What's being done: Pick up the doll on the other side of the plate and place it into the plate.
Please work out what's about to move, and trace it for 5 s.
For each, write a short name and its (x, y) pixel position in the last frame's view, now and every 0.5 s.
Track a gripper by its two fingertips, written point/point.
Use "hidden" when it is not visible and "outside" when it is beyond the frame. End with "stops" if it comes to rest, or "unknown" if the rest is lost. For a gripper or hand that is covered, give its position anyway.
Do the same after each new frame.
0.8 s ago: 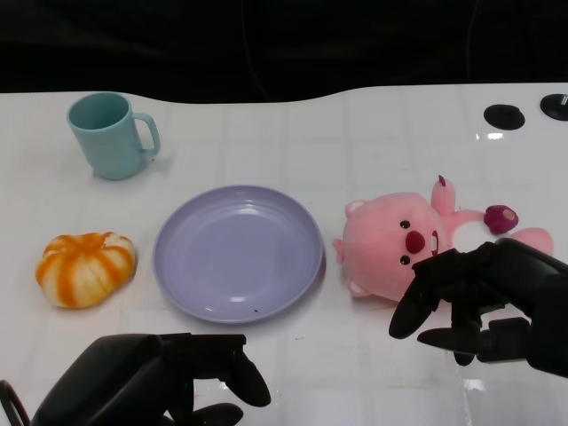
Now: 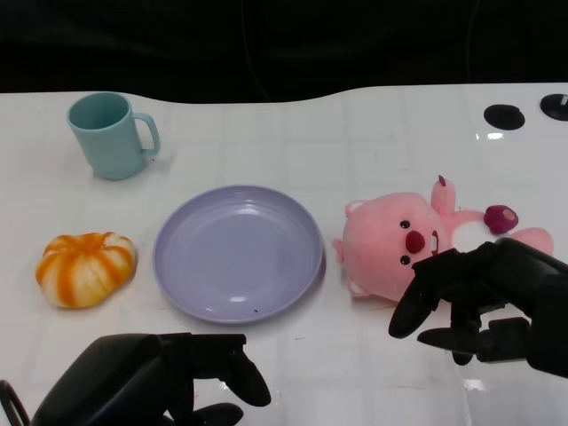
pink plush doll: (433, 248) (433, 248) (433, 248) (433, 248) (433, 248) (433, 248) (433, 246) (433, 239) (429, 233) (424, 228) (418, 223)
left gripper: (240, 412)/(265, 402) (240, 412)/(265, 402) (240, 412)/(265, 402) (241, 413)/(265, 403) (241, 412)/(266, 402) (242, 412)/(267, 402) (241, 414)/(266, 405) (234, 420)/(259, 411) (227, 424)/(252, 413) stops
right gripper: (419, 337)/(393, 335) (419, 326)/(390, 309) (425, 312)/(394, 274) (442, 293)/(418, 219) (453, 293)/(442, 208) (451, 291)/(450, 205) (435, 282)/(435, 210) (434, 267)/(435, 203) (430, 258)/(430, 199) (426, 250)/(424, 195) (420, 244)/(416, 188)

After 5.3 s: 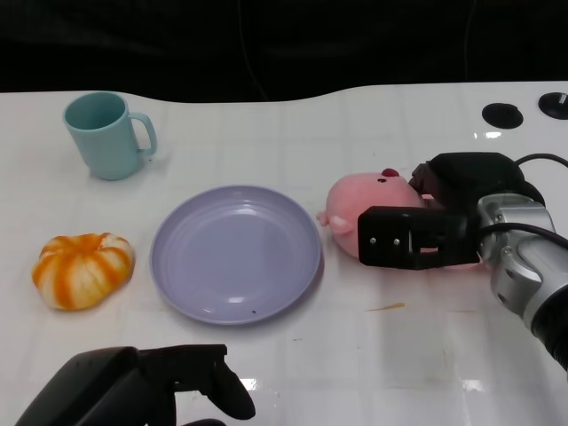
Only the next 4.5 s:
pink plush doll: (414, 220) (413, 205) (381, 179) (284, 173) (239, 213) (247, 234) stops
left gripper: (225, 424)/(250, 415) (218, 424)/(245, 421) (223, 424)/(250, 421) (233, 424)/(259, 415) (240, 424)/(264, 415) (240, 424)/(264, 415) (241, 424)/(266, 414) (247, 424)/(272, 413) (247, 422)/(271, 412) (238, 424)/(263, 424)
right gripper: (417, 240)/(412, 185) (418, 225)/(419, 175) (390, 201)/(399, 147) (296, 197)/(294, 133) (246, 224)/(240, 164) (243, 231)/(221, 164) (281, 238)/(252, 172) (365, 273)/(328, 237) (449, 327)/(417, 329) (451, 341)/(431, 353)

